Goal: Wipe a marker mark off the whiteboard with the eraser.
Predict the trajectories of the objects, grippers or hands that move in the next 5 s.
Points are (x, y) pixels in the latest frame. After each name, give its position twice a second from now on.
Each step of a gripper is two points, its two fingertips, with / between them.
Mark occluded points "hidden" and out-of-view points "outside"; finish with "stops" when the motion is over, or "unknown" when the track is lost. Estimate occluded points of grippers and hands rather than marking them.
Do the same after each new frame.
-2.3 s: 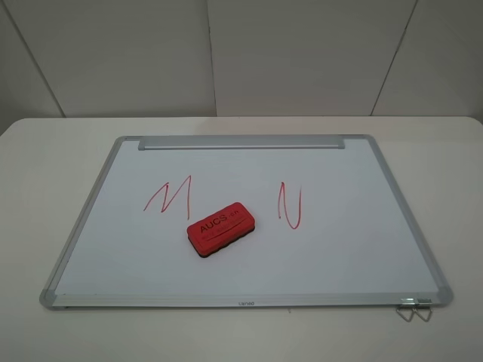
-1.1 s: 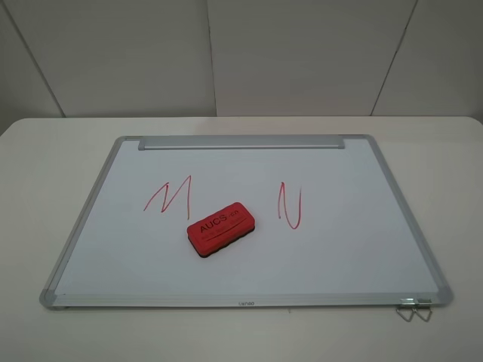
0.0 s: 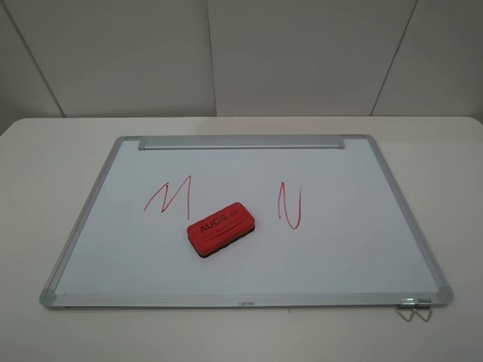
red whiteboard eraser: (221, 229) (221, 229) (221, 229) (221, 229) (221, 229) (221, 229) (221, 229) (221, 229) (221, 229) (201, 220) (163, 202)
black robot gripper: outside (35, 189)/(38, 180) (97, 194)/(98, 186) (209, 201)/(205, 197) (224, 214)/(212, 202) (236, 227)/(215, 207) (233, 244)/(209, 216) (229, 248)/(208, 220) (227, 246)/(210, 221) (208, 233)/(190, 213) (174, 209)/(151, 196)

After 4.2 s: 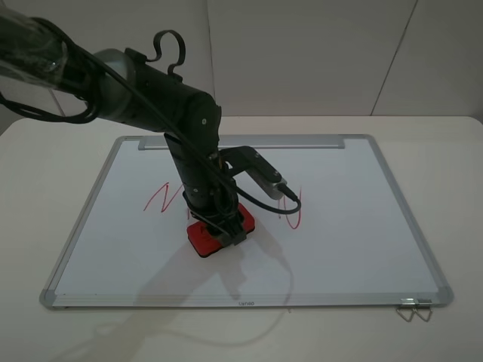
red whiteboard eraser: (221, 229) (183, 211) (144, 194) (151, 189) (180, 190) (208, 191) (173, 198) (167, 202) (194, 208) (200, 203) (158, 178)
black robot gripper: (226, 245)/(211, 222) (192, 221)/(172, 205) (157, 198)/(132, 188) (165, 192)/(139, 183) (193, 196)/(168, 185) (220, 199)/(196, 186) (184, 207)/(161, 192) (179, 212)/(156, 197) (205, 219)/(184, 202) (211, 214)/(189, 198) (171, 185)/(146, 174)

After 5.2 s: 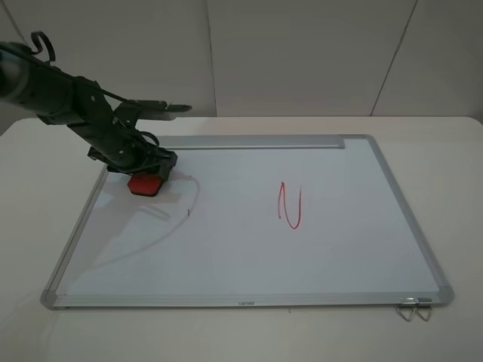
red whiteboard eraser: (151, 174) (182, 175) (201, 190) (195, 203) (186, 214) (182, 220) (182, 202) (174, 183) (157, 155) (132, 170) (111, 221)
black robot gripper: (164, 179)/(139, 170) (195, 181)/(169, 170) (214, 196)/(188, 184) (209, 211)/(182, 197) (199, 224)/(173, 208) (195, 229)/(169, 213) (196, 209)/(168, 197) (187, 189)/(161, 178) (173, 162)/(143, 150) (150, 176)/(115, 167) (130, 227)/(93, 220)

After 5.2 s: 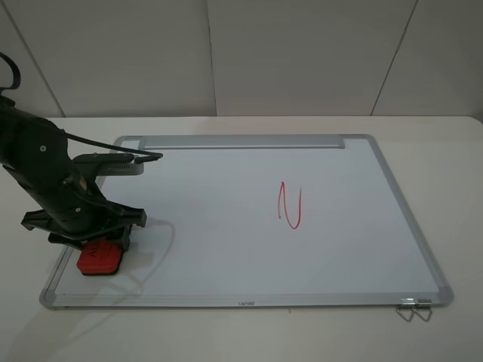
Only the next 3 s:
black robot gripper: (125, 250)/(88, 243) (132, 237)/(80, 236) (80, 171)/(69, 161) outside outside outside outside

